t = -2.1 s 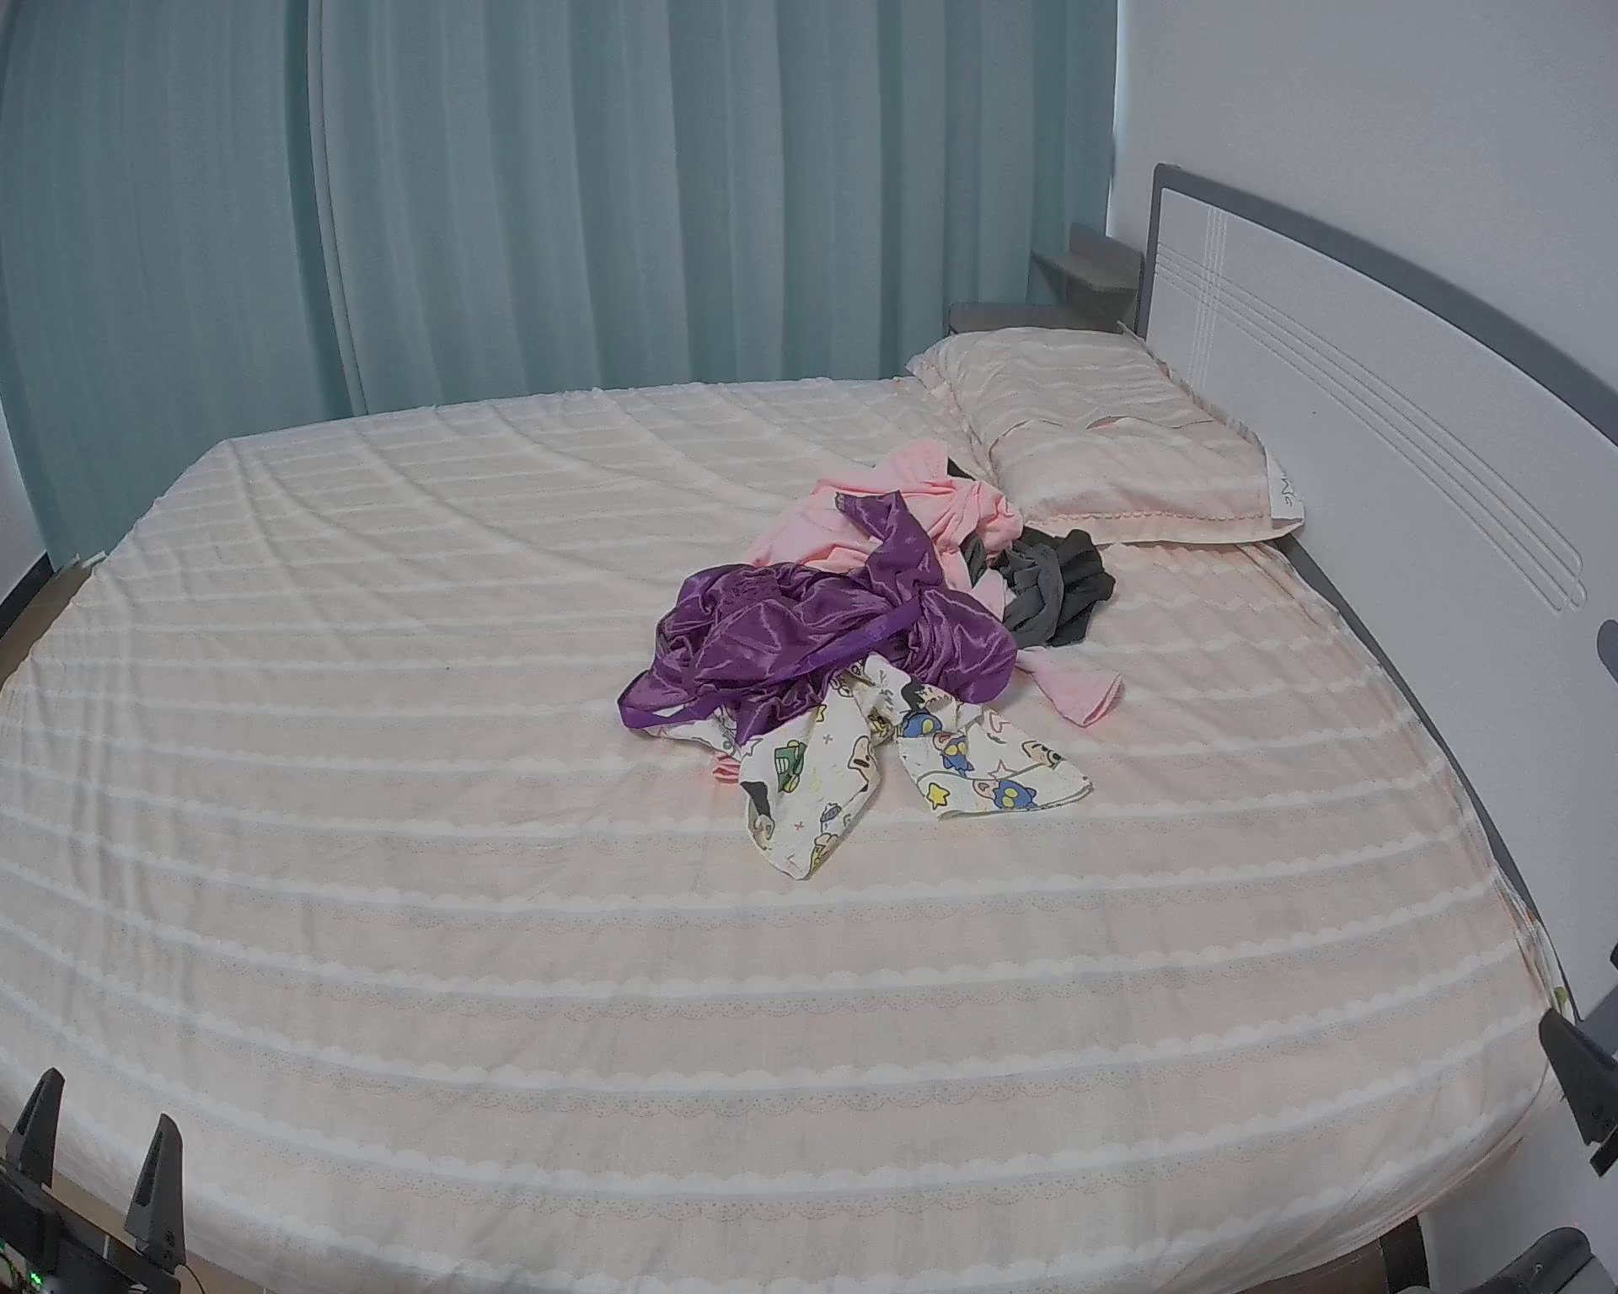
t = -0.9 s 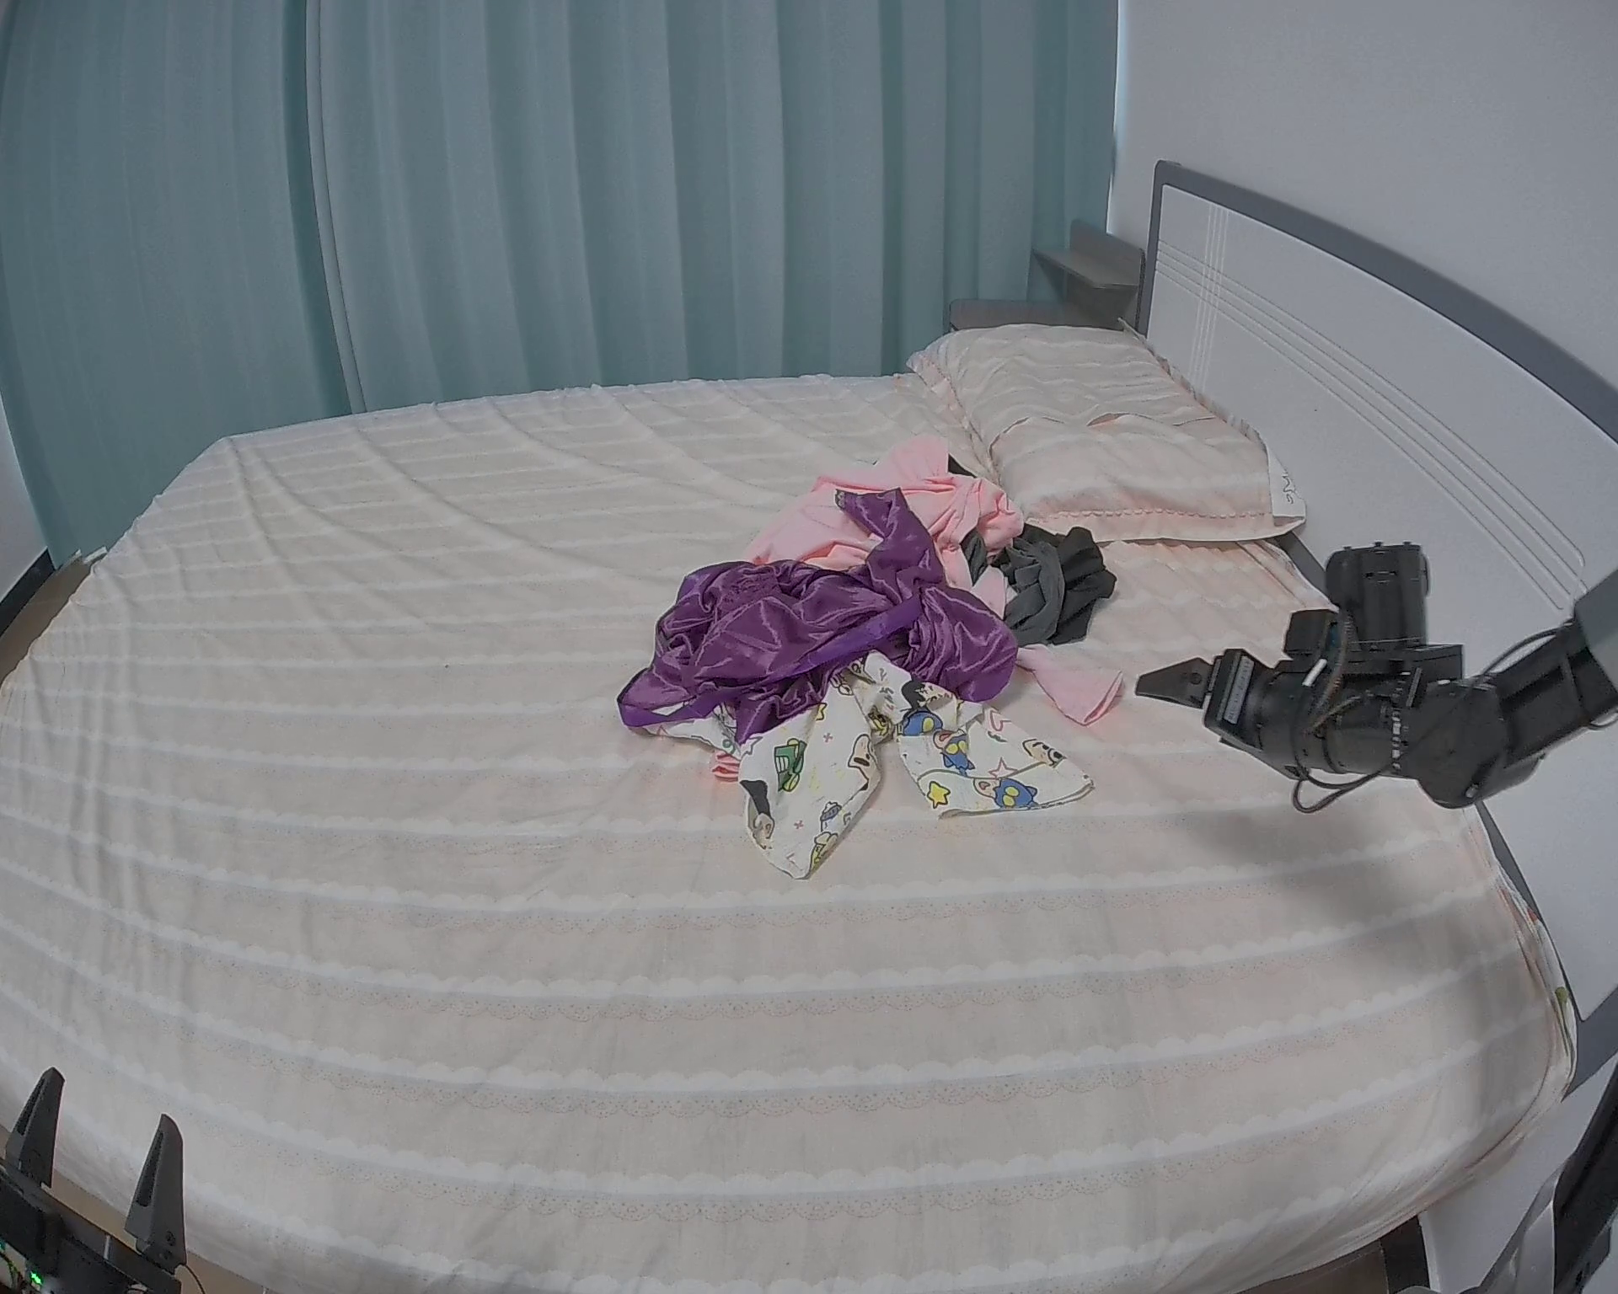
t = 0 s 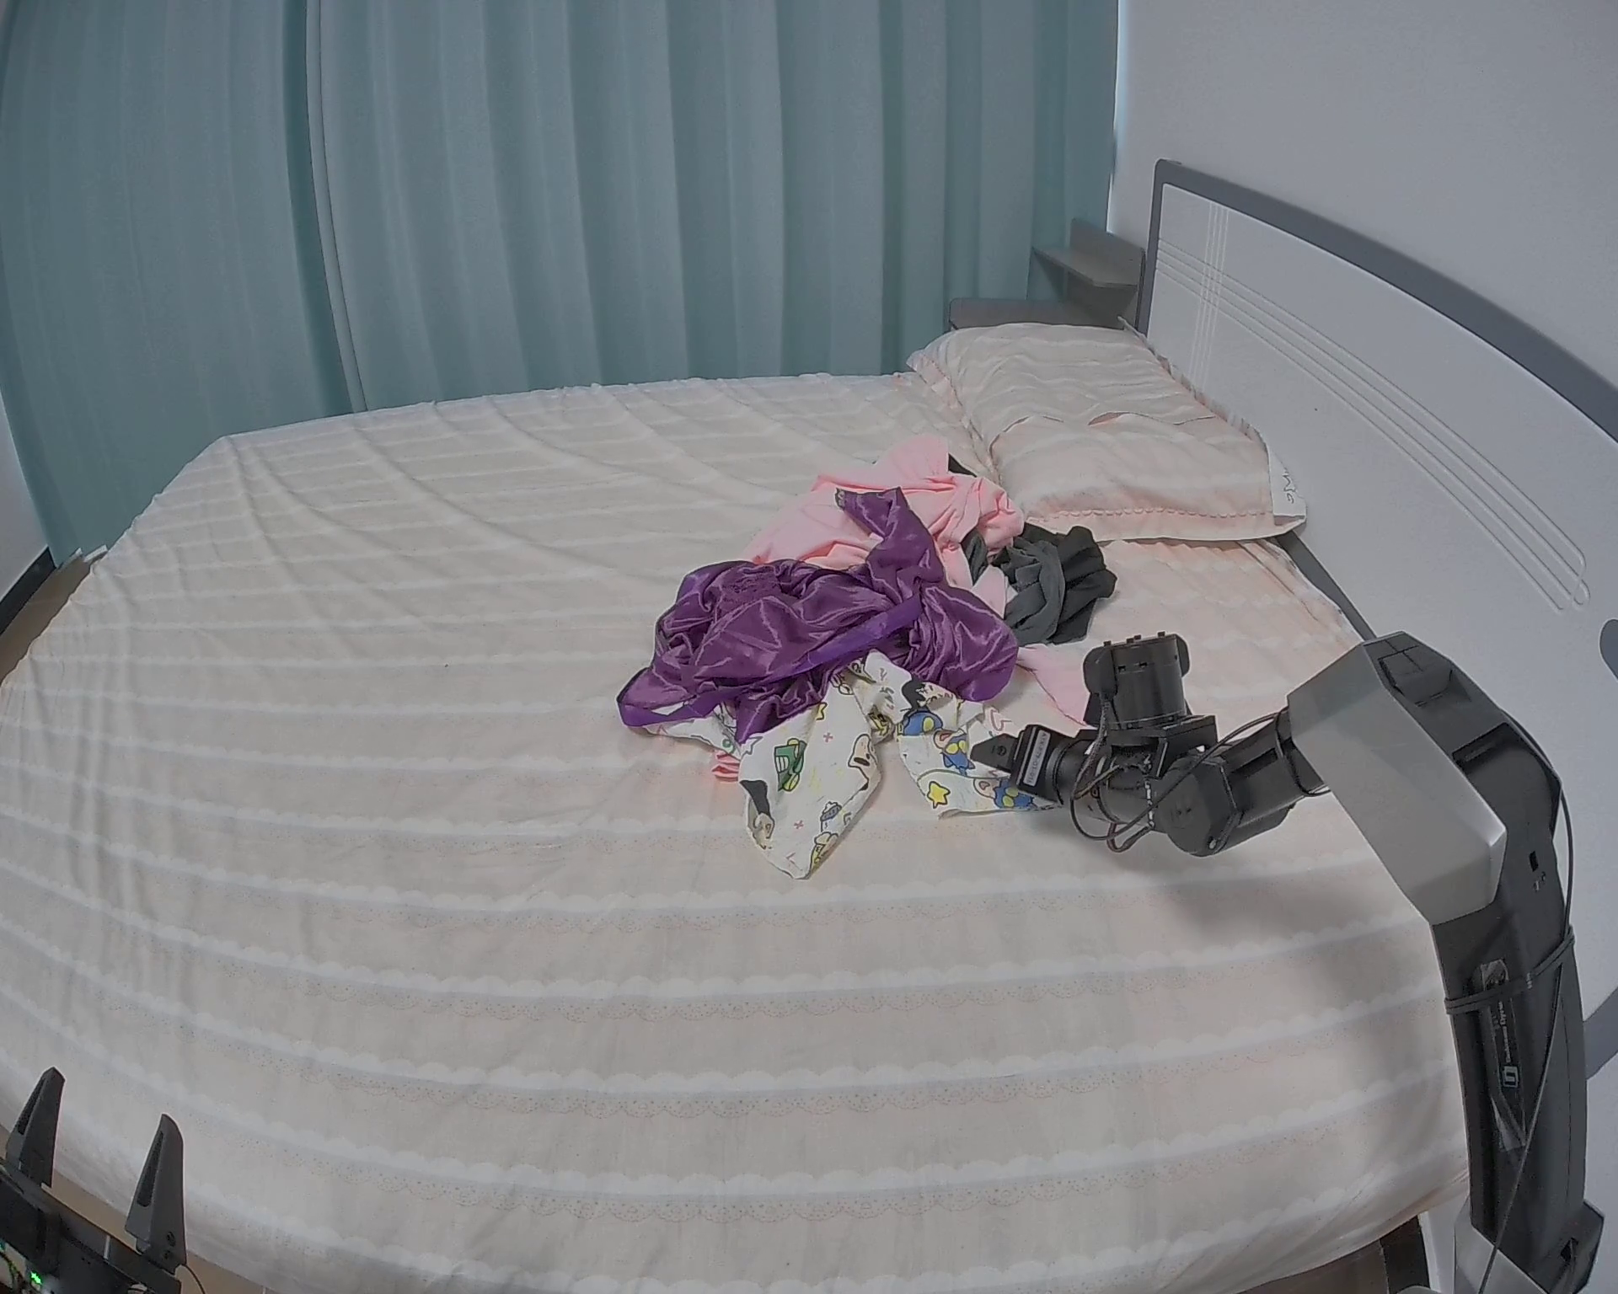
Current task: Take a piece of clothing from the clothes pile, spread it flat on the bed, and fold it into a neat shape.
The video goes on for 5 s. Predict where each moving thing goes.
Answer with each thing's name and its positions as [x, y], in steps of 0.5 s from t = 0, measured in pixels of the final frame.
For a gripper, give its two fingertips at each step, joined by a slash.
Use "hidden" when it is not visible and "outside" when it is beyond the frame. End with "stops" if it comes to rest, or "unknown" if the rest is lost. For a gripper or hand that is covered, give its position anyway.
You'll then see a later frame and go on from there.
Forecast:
white cartoon-print shirt: [865, 733] [865, 733] [865, 733] [865, 733] [872, 743] [898, 771] [926, 746] [967, 703] [986, 734] [970, 765] [967, 791]
purple satin garment: [814, 632] [814, 632] [814, 632] [814, 632] [824, 634] [849, 665] [850, 665] [830, 660] [826, 671] stops
robot's left gripper: [60, 1074]/[167, 1119] [60, 1074]/[167, 1119] [60, 1074]/[167, 1119] [60, 1074]/[167, 1119] [60, 1074]/[167, 1119] [60, 1074]/[167, 1119] [62, 1073]/[170, 1122] outside/[15, 955] [128, 869]/[230, 921] [429, 830]/[559, 845] [684, 853]/[818, 859]
robot's right gripper: [981, 752]/[1067, 784] [1014, 743]/[1102, 767] [951, 764]/[1041, 784] [988, 771]/[993, 773] [1015, 802]/[1020, 804] [1073, 854]/[1078, 855] [1128, 708]/[1132, 711] [1188, 475]/[1191, 480] [1178, 569]/[1180, 575] [1131, 652]/[1134, 657] [1062, 693]/[1064, 698]

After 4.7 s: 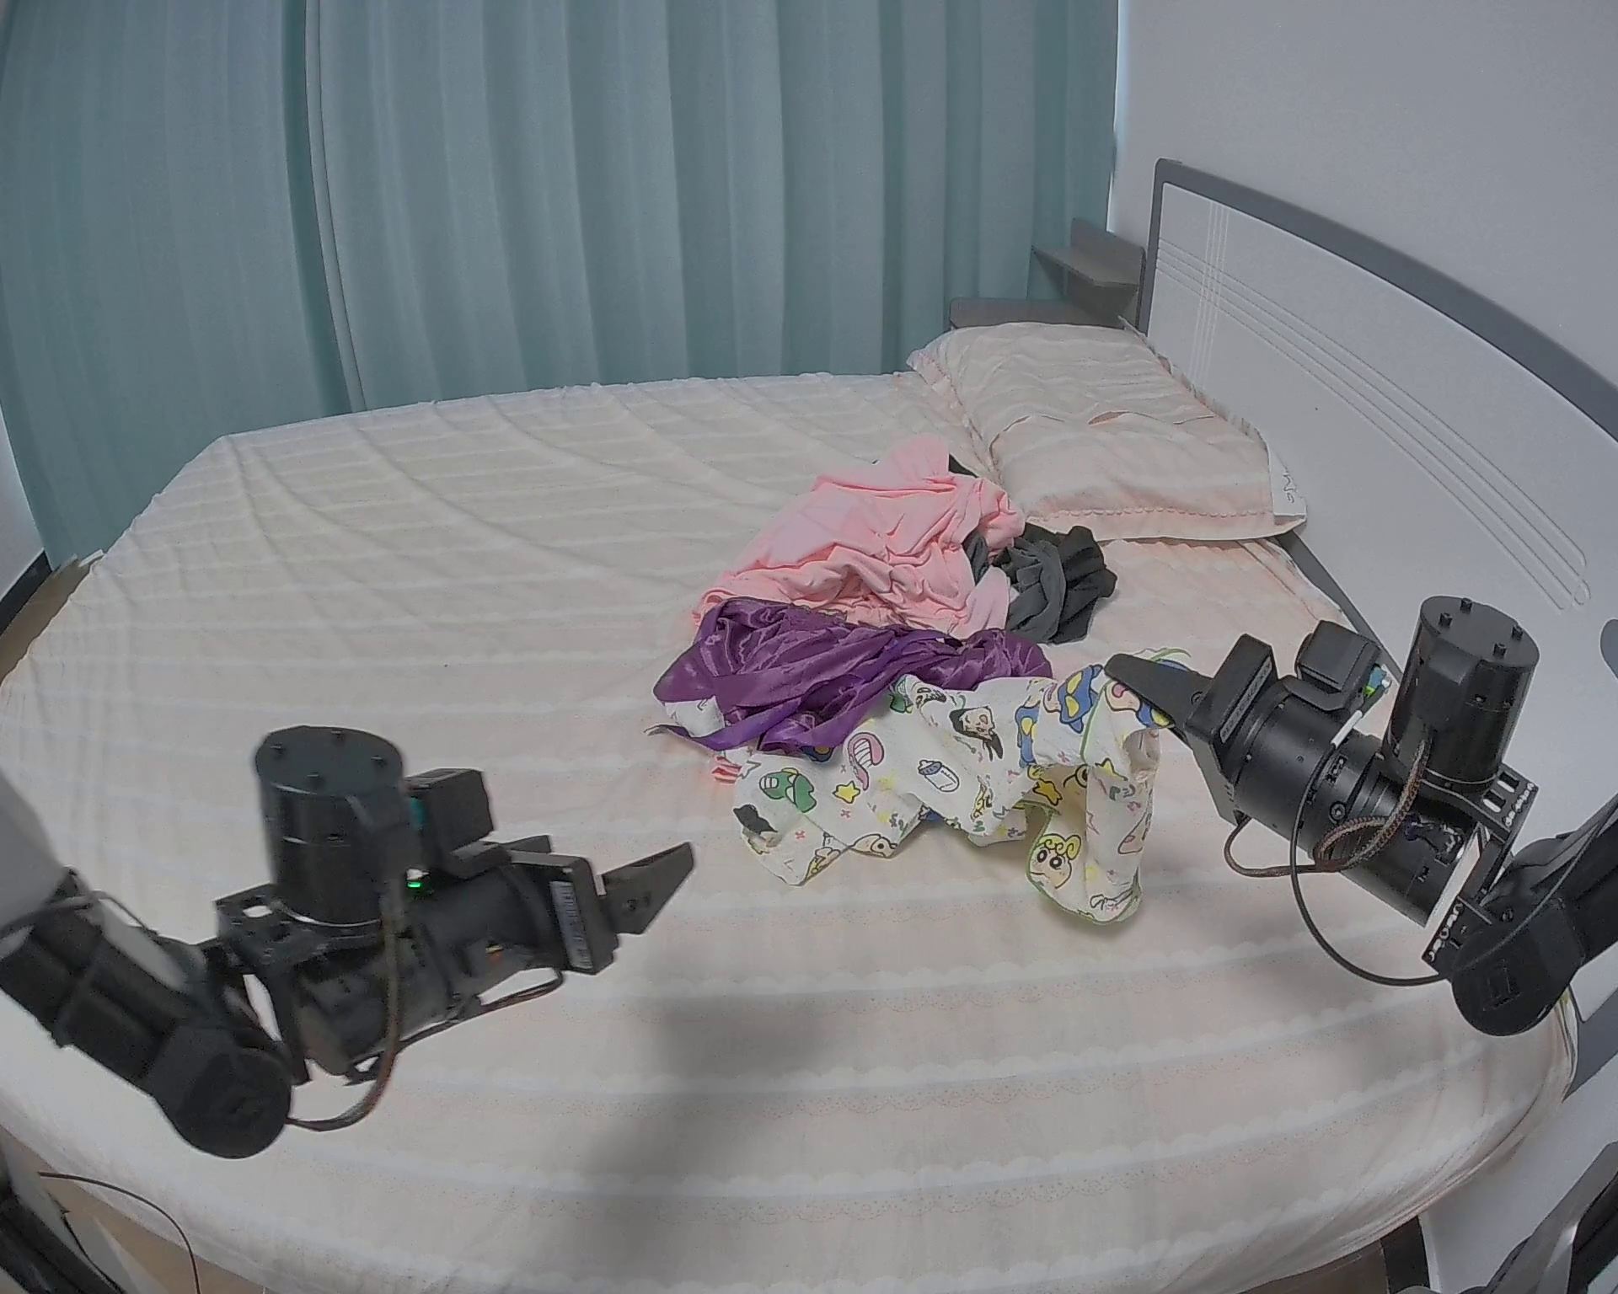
white cartoon-print shirt: [966, 771] [968, 804] [971, 816] [986, 818] [1019, 804] [1026, 814] [1021, 824] [931, 714] [857, 752] [852, 826] [860, 825]
robot's left gripper: [544, 844]/[678, 851] [722, 858]/[857, 862] [792, 830]/[933, 824] [785, 779]/[919, 752] [715, 790]/[832, 751] [748, 849]/[790, 835] [678, 772]/[682, 770] [507, 503]/[512, 499] [444, 639]/[449, 636] [450, 803]/[454, 801] [451, 814]/[455, 812]
robot's right gripper: [1115, 665]/[1118, 670] [1068, 672]/[1071, 678] [1076, 649]/[1078, 656] [1103, 596]/[1105, 604] [1221, 461]/[1220, 472] [1210, 501]/[1210, 510] [1194, 540]/[1196, 548] [1263, 351]/[1266, 358] [1214, 497]/[1218, 504] [1170, 645]/[1174, 651] [1189, 661]/[1193, 667]

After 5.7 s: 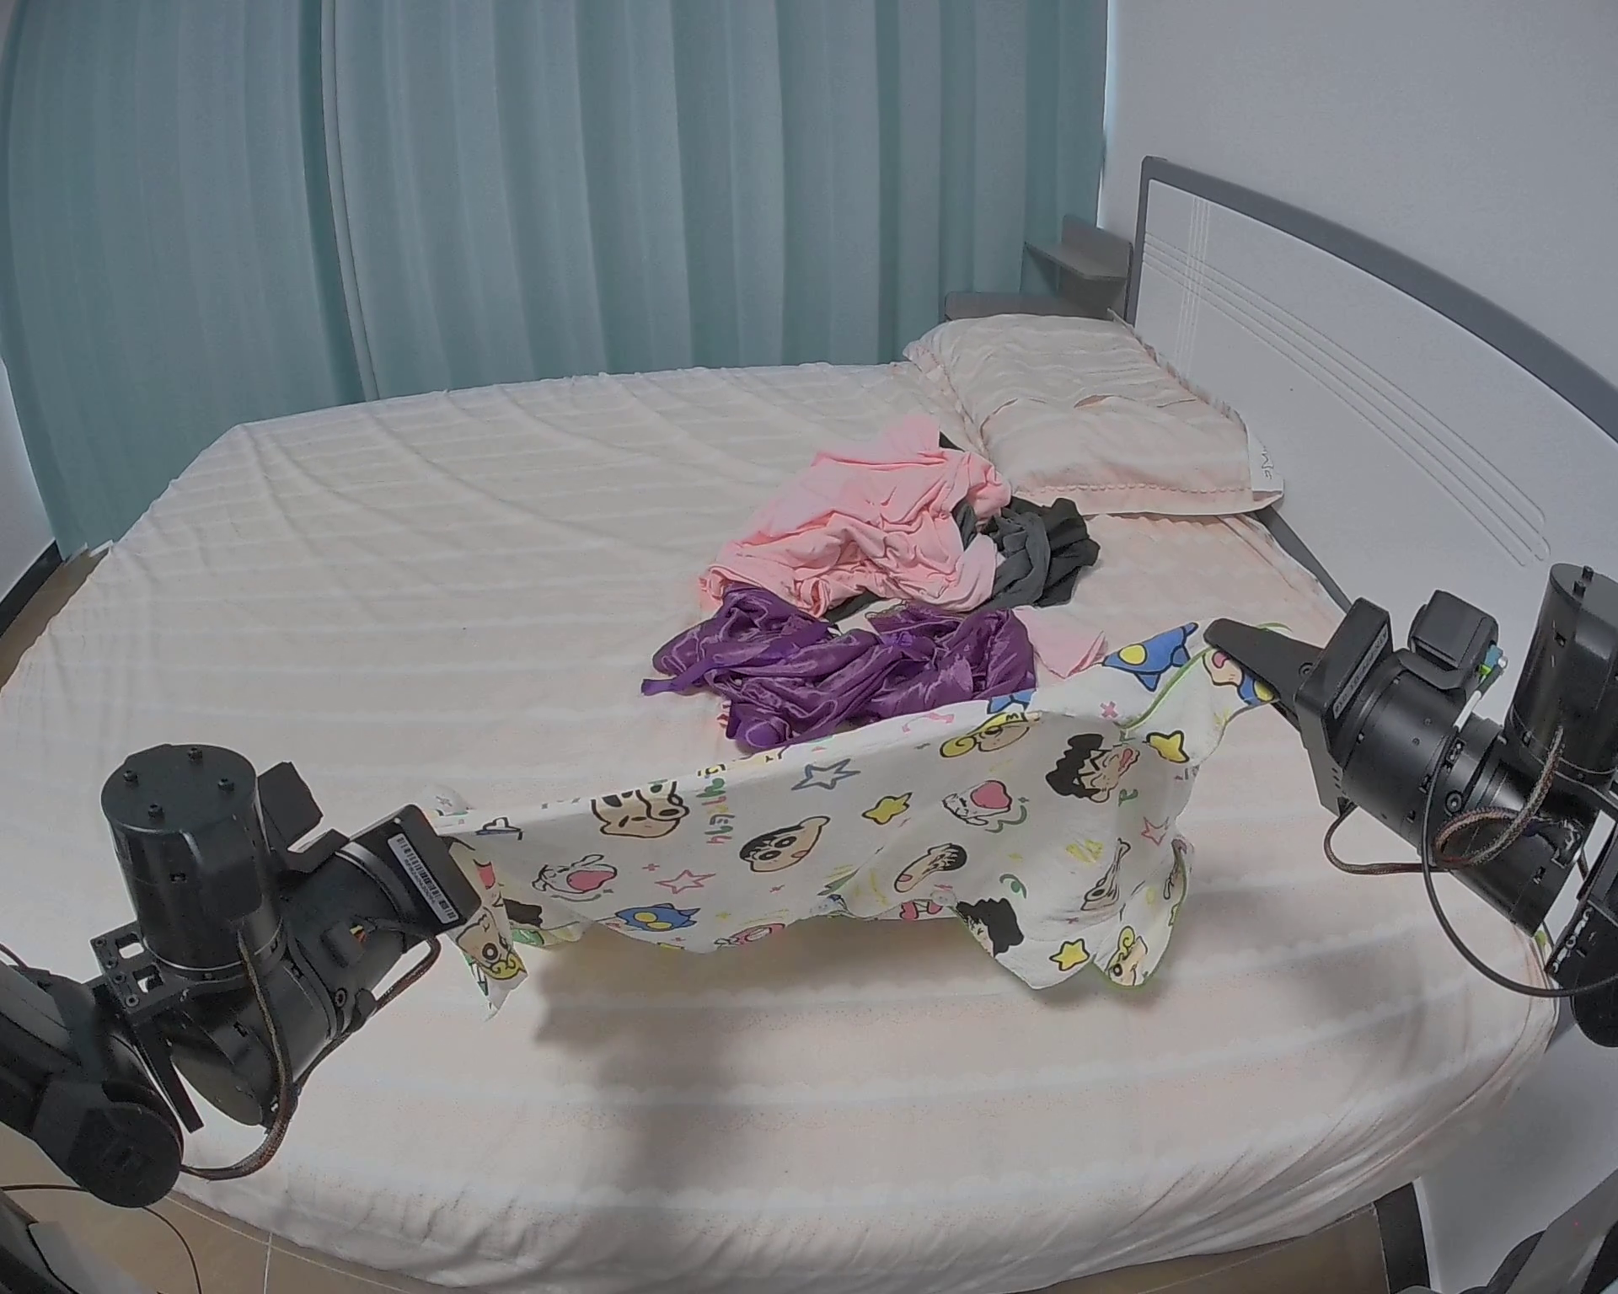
white cartoon-print shirt: [872, 824] [872, 821] [875, 811] [878, 802] [875, 799] [870, 796] [871, 797] [873, 800] [877, 797] [872, 780] [859, 751]
purple satin garment: [842, 672] [854, 668] [906, 664] [995, 661] [1093, 658] [1171, 656] [1233, 654] [1282, 653] [1301, 637] [1272, 594] [1254, 564]
robot's left gripper: [447, 814]/[452, 812] [437, 805]/[442, 803] [411, 779]/[415, 776] [399, 759]/[403, 757] [390, 748]/[394, 745] [378, 734]/[382, 731] [376, 732]/[380, 729] [379, 737]/[383, 734] [392, 746]/[396, 743] [388, 727]/[392, 724] [325, 651]/[329, 648]
robot's right gripper: [1218, 630]/[1220, 636] [1221, 628]/[1223, 634] [1237, 605]/[1240, 612] [1242, 591]/[1244, 598] [1241, 565]/[1243, 571] [1243, 552]/[1244, 559] [1243, 553]/[1245, 559] [1243, 554]/[1245, 560] [1248, 567]/[1250, 573] [1281, 560]/[1282, 567] [1440, 421]/[1437, 429]

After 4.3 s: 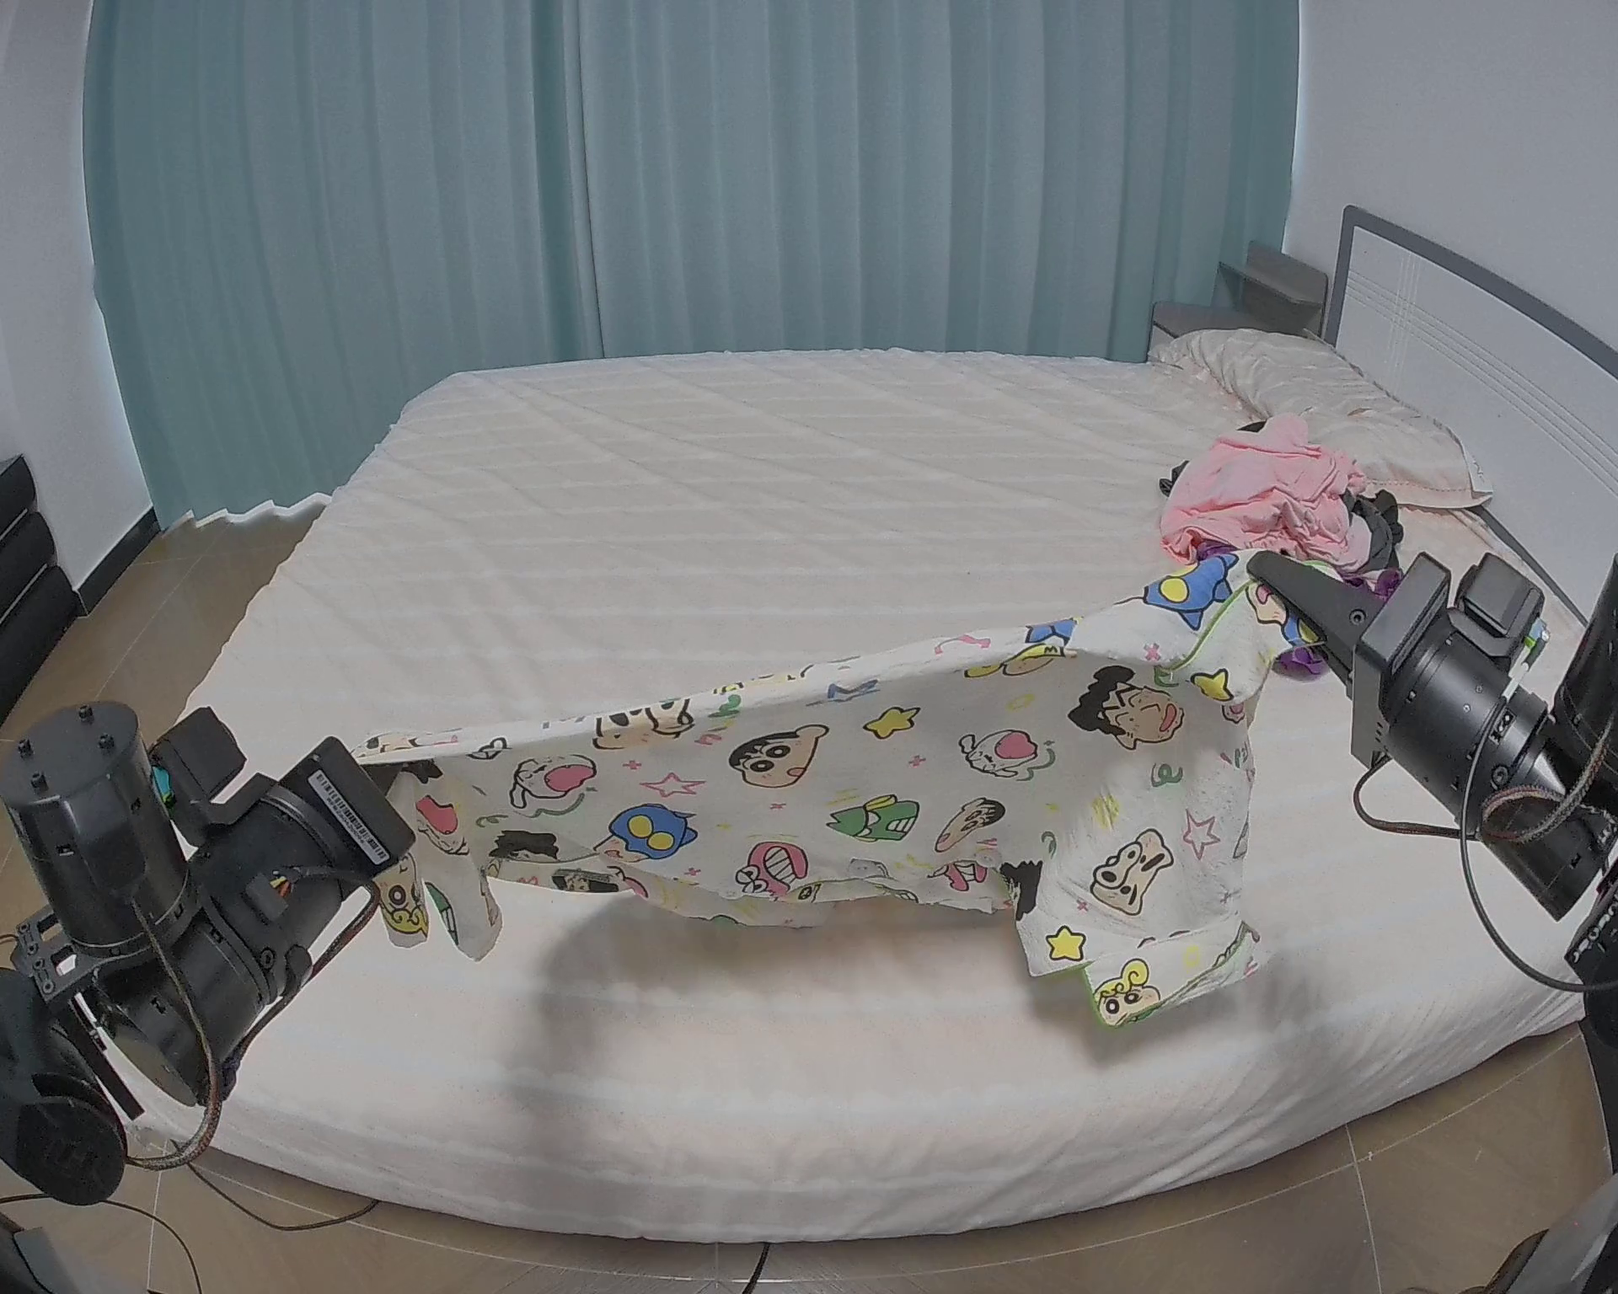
white cartoon-print shirt: [880, 791] [859, 763] [859, 732] [861, 708] [869, 708] [871, 730] [852, 773] [838, 814] [835, 885] [834, 922] [834, 922]
purple satin garment: [1284, 614] [1254, 564] hidden hidden [1254, 564] [1275, 592] [1315, 640] [1334, 664] stops
robot's left gripper: [396, 743]/[400, 740] [348, 681]/[352, 677] [282, 564]/[285, 560] [261, 543]/[264, 538] [360, 545]/[364, 541] [437, 536]/[442, 532] [472, 557]/[477, 554] [528, 602]/[532, 599] [497, 631]/[588, 577] [439, 660]/[528, 595] [401, 784]/[491, 710]
robot's right gripper: [1261, 561]/[1263, 568] [1374, 488]/[1372, 496] [1504, 343]/[1500, 352] [1528, 315]/[1524, 325] [1393, 329]/[1393, 337] [1328, 338]/[1330, 345] [1263, 359]/[1265, 366] [1225, 463]/[1228, 469] [1168, 470]/[1197, 525] [1145, 513]/[1190, 604] [1166, 700]/[1218, 784]

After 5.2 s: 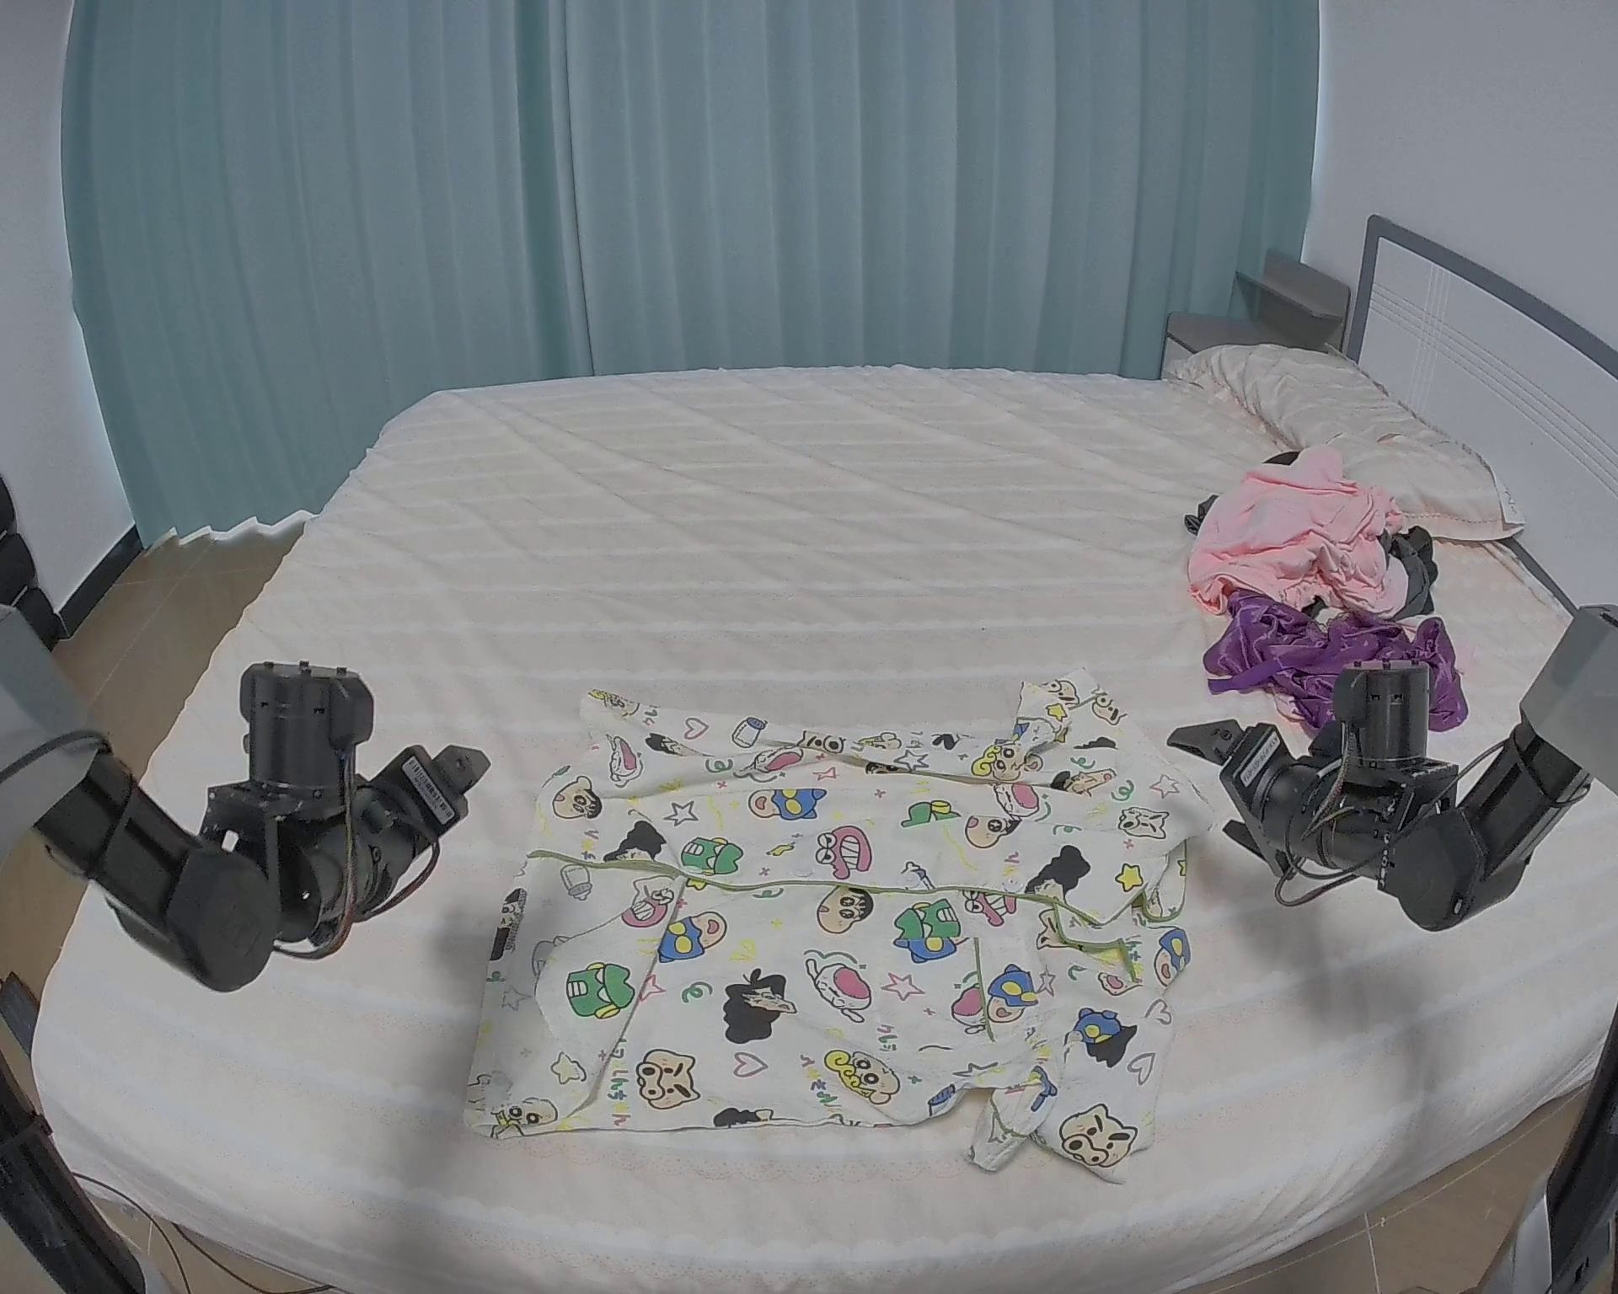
robot's left gripper: [390, 842]/[478, 765] [456, 938]/[541, 861] [511, 995]/[602, 927] [561, 995]/[574, 986] [465, 923]/[468, 920] [436, 874]/[446, 860] [380, 917]/[435, 830] [398, 973]/[457, 888] [450, 1099]/[529, 1030] [485, 1088]/[558, 1027] [481, 1054]/[485, 1051]
robot's right gripper: [1175, 740]/[1227, 824] [1182, 787]/[1225, 880] [1180, 797]/[1224, 889] [1179, 796]/[1223, 888] [1183, 788]/[1226, 880] [1184, 784]/[1227, 878] [1185, 786]/[1229, 878] [1179, 787]/[1224, 879] [1173, 791]/[1221, 883] [1158, 825]/[1215, 907] [1116, 946]/[1195, 999]

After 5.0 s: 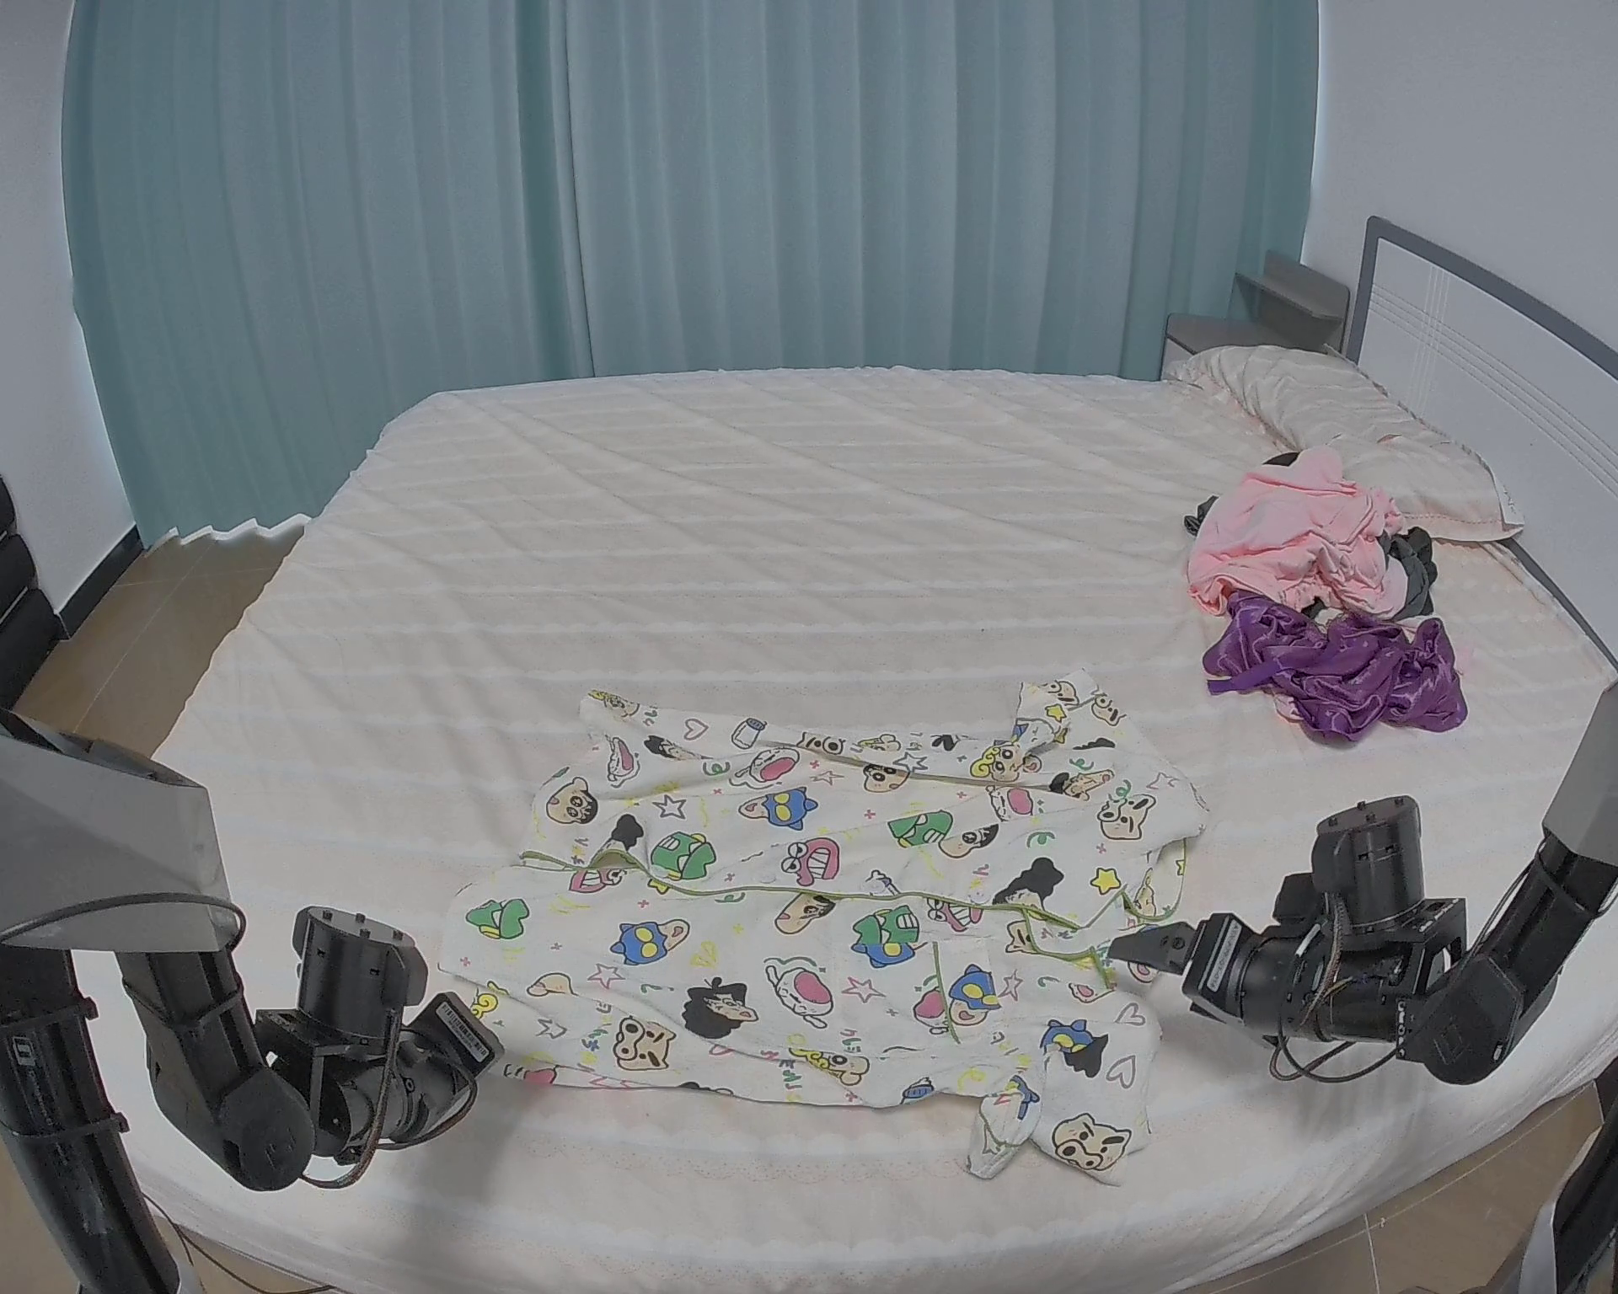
white cartoon-print shirt: [819, 915] [819, 906] [819, 897] [819, 892] [819, 892] [819, 892] [819, 892] [820, 893] [825, 904] [827, 933] [829, 947]
robot's left gripper: [481, 1054]/[485, 1051] [462, 1045]/[466, 1042] [457, 1043]/[461, 1039] [457, 1044]/[460, 1040] [459, 1039]/[462, 1036] [459, 1042]/[462, 1038] [459, 1041]/[462, 1037] [456, 1036]/[459, 1032] [435, 1029]/[438, 1027] [419, 1064]/[421, 1062] [411, 1107]/[434, 1095]
robot's right gripper: [1116, 946]/[1195, 999] [1089, 1017]/[1134, 1035] [1108, 910]/[1112, 912] [1059, 850]/[1131, 887] [1123, 860]/[1203, 908] [1088, 991]/[1178, 1019] [1058, 1029]/[1153, 1049] [1087, 1053]/[1092, 1054] [1140, 1107]/[1146, 1108] [1175, 1167]/[1180, 1166] [1170, 1235]/[1198, 1227]

